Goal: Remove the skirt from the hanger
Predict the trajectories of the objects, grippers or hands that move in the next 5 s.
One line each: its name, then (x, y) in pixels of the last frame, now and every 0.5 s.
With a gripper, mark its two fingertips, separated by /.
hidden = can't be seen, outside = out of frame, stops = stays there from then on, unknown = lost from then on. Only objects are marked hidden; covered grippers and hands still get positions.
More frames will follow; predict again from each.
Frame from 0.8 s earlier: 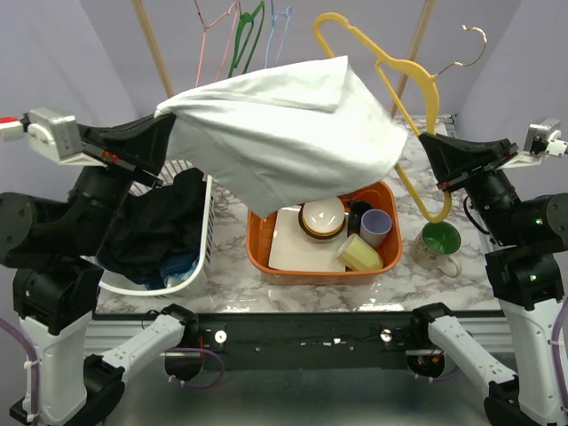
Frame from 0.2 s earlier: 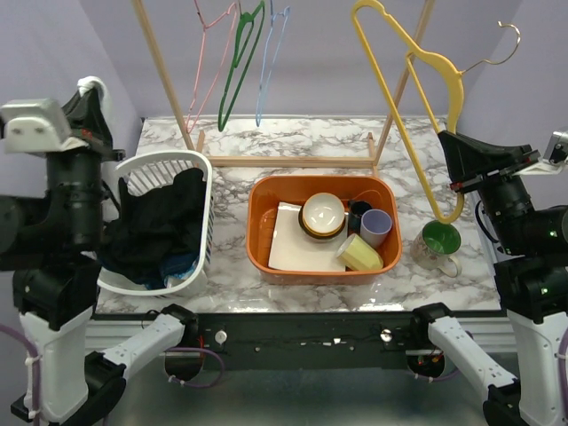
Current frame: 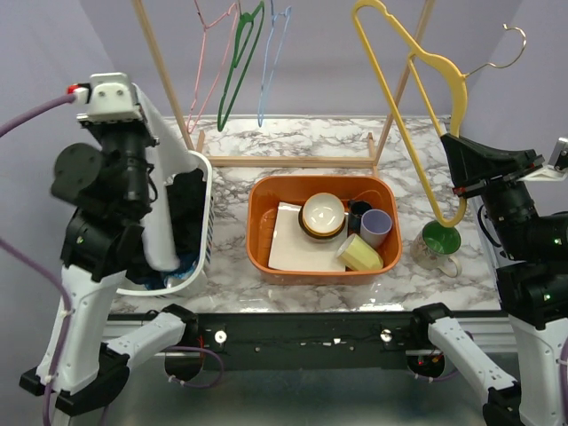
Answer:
white skirt: (160, 178) (170, 161) (126, 184) (130, 200) (143, 204) (147, 203) stops
yellow hanger: (427, 97) (430, 101) (425, 104) (419, 112) (403, 120) (396, 105) (382, 82) (367, 57) stops
robot's left gripper: (125, 92)/(125, 92) (92, 127)/(92, 127) (58, 117)/(58, 117) (134, 167)/(134, 167) (146, 203)/(155, 192) (143, 207)/(162, 179) (137, 181)/(159, 154) (136, 175)/(162, 151) (137, 168)/(165, 146) (145, 145)/(176, 129) (155, 122)/(186, 113)
robot's right gripper: (449, 129)/(449, 129) (452, 134)/(452, 134) (450, 135)/(450, 135) (444, 139)/(444, 139) (424, 140)/(424, 140) (415, 118)/(415, 118) (391, 88)/(391, 88) (378, 60)/(378, 60) (373, 58)/(373, 58) (371, 59)/(376, 59) (364, 68)/(401, 66)

